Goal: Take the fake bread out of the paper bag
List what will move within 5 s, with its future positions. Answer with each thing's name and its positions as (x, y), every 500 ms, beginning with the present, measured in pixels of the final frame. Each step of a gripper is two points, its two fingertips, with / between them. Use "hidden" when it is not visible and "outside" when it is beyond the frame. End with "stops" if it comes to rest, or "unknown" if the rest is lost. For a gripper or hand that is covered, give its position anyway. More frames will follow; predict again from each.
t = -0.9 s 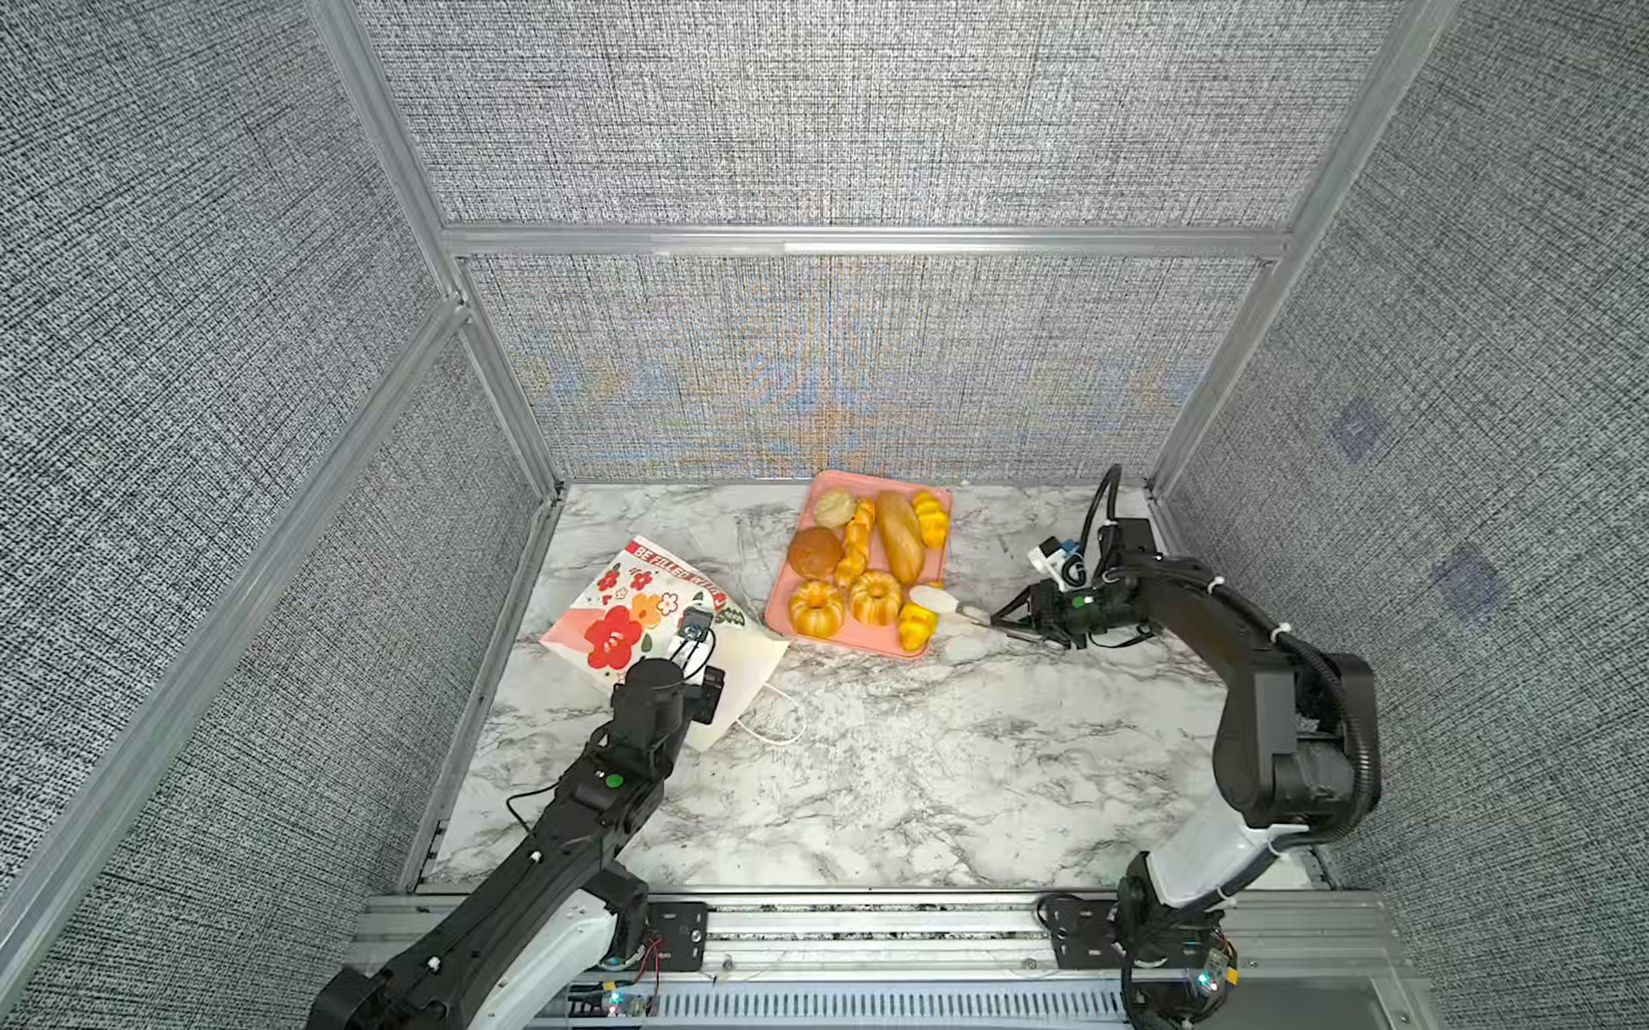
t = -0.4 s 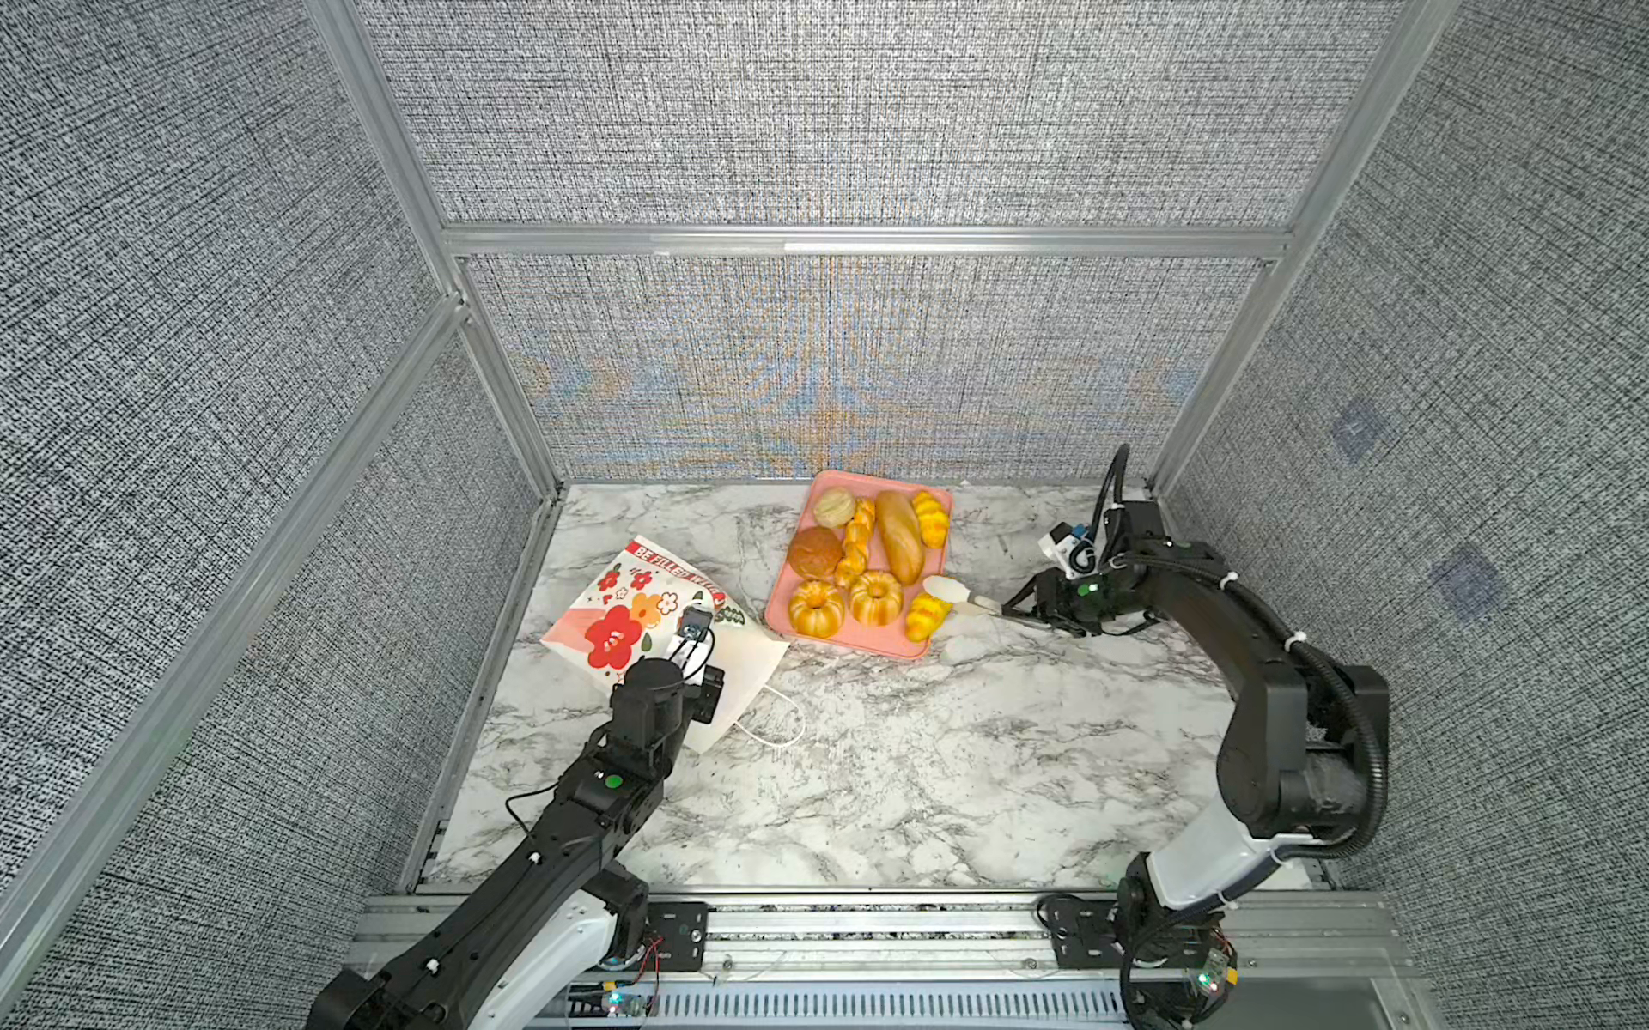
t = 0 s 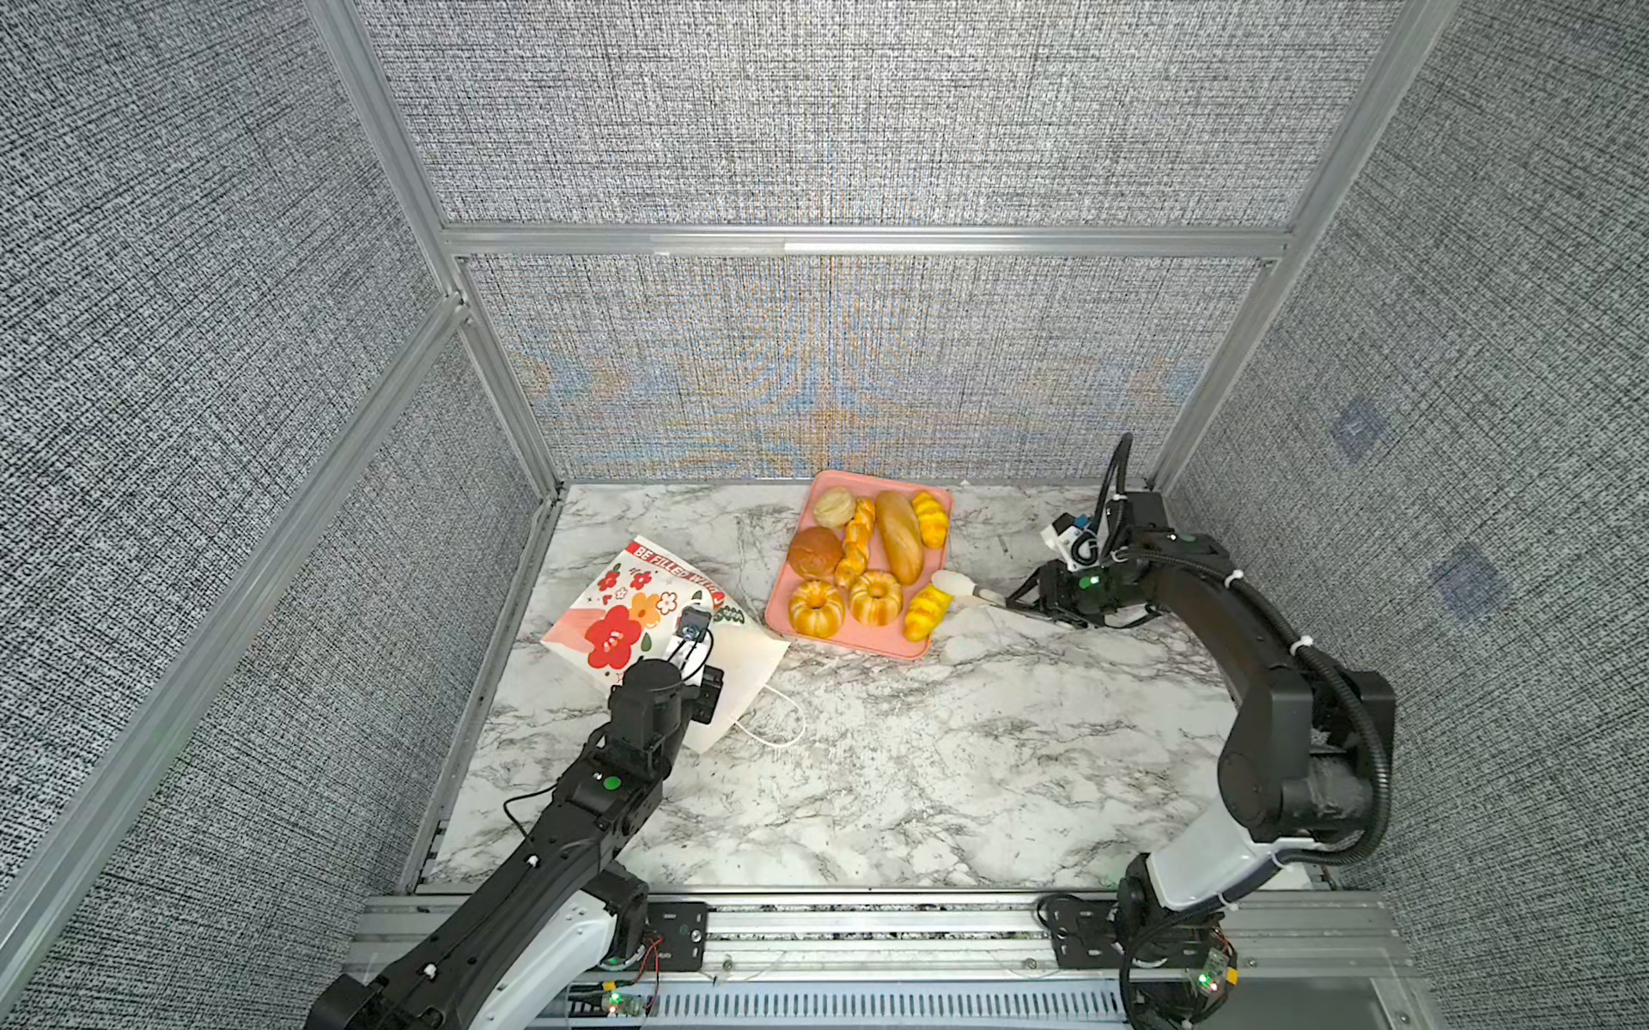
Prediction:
floral paper bag: (662, 636) (662, 636) (662, 636) (662, 637) (660, 639) (660, 639) (662, 639) (662, 637) (682, 594) (669, 515) (679, 496)
white-tipped tongs: (997, 600) (1015, 610) (1001, 607) (989, 604) (996, 603) (989, 615) (1002, 615) (992, 636) (1007, 626) (1050, 621) (1068, 628)
robot's left gripper: (694, 641)/(695, 641) (693, 641)/(695, 641) (693, 641)/(695, 641) (692, 642)/(693, 642) (691, 644)/(693, 645) (692, 645)/(693, 645) (692, 645)/(694, 645) (690, 643)/(692, 644) (667, 569)/(669, 569) (612, 473)/(613, 472) (630, 458)/(631, 457)
robot's right gripper: (1008, 605)/(1024, 612) (1019, 614)/(1027, 617) (1004, 609)/(1013, 612) (987, 610)/(997, 613) (1001, 606)/(1012, 608) (993, 619)/(1006, 622) (1004, 616)/(1017, 619) (998, 641)/(1008, 644) (1006, 628)/(1016, 630) (1051, 631)/(1062, 635) (1069, 639)/(1080, 643)

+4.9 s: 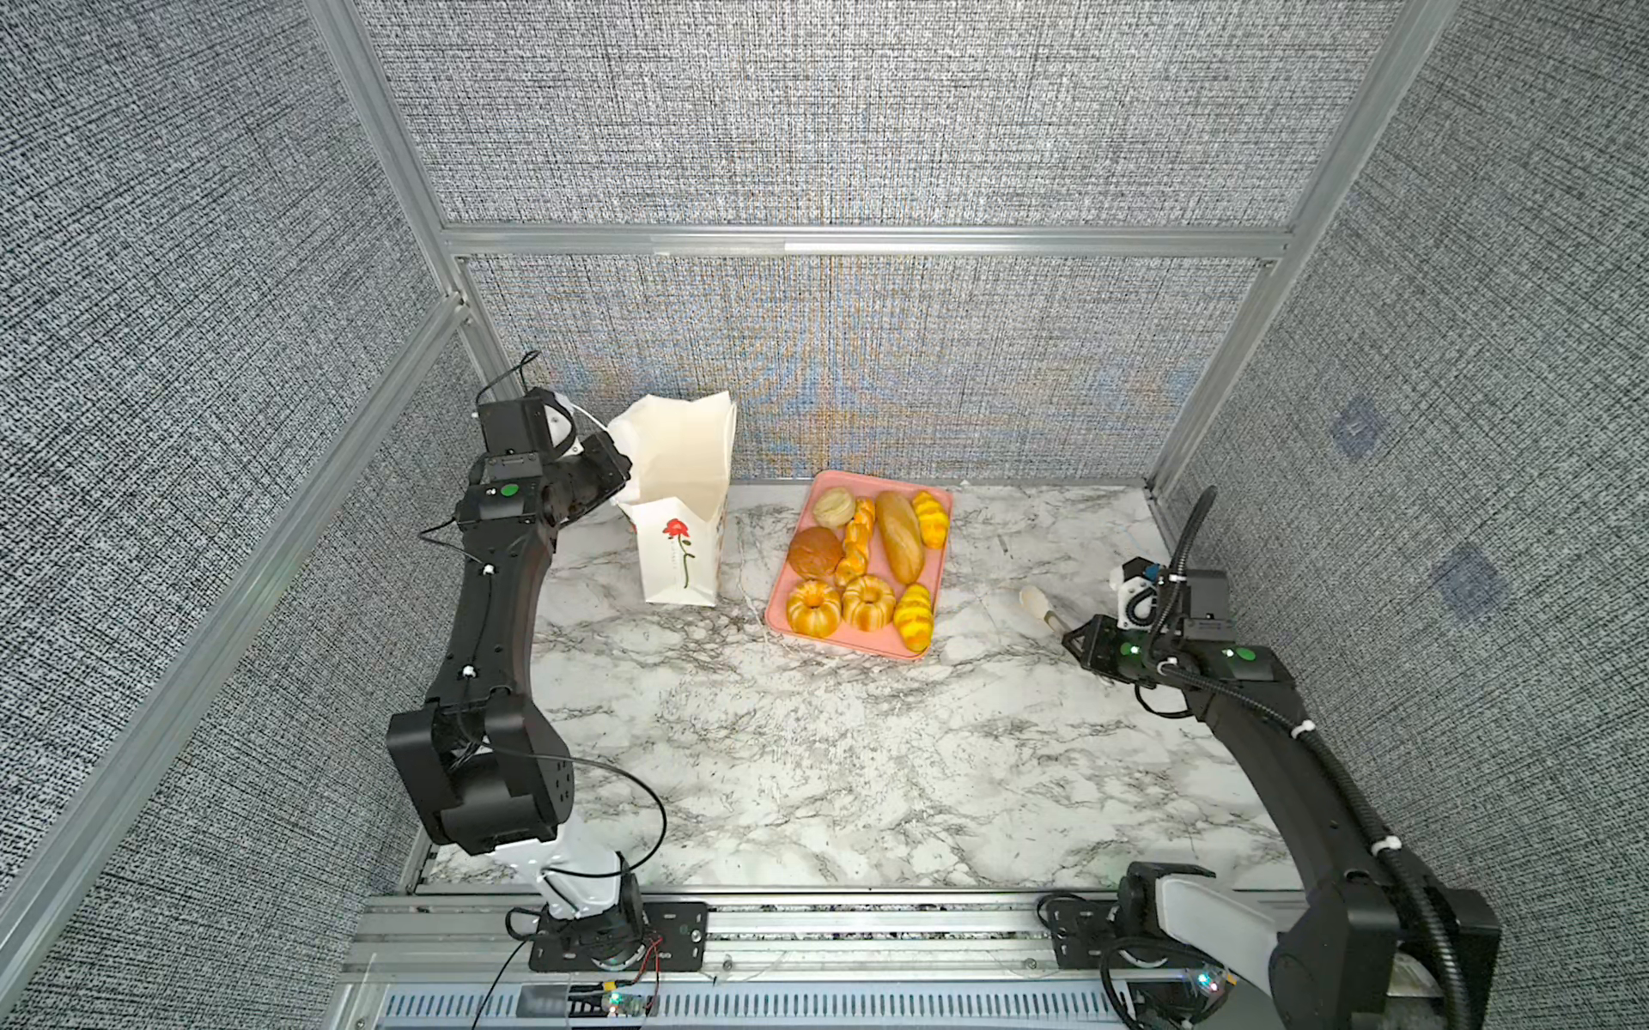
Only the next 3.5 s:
floral paper bag: (675, 494) (693, 500) (711, 506) stops
white-tipped tongs: (1067, 631) (1071, 619) (1075, 607) (1064, 585) (1045, 588) stops
robot's left gripper: (625, 462)/(626, 461) (648, 465)/(649, 464) (623, 483)/(667, 458) (588, 498)/(648, 483) (566, 606)/(644, 609) (566, 634)/(638, 627) (565, 641)/(634, 629) (576, 646)/(641, 634)
robot's right gripper: (1066, 640)/(1076, 644) (1077, 637)/(1088, 641) (1077, 622)/(1088, 625) (1068, 588)/(1091, 593) (1040, 578)/(1099, 584) (1061, 646)/(1126, 650) (1054, 636)/(1117, 638) (1064, 616)/(1127, 622)

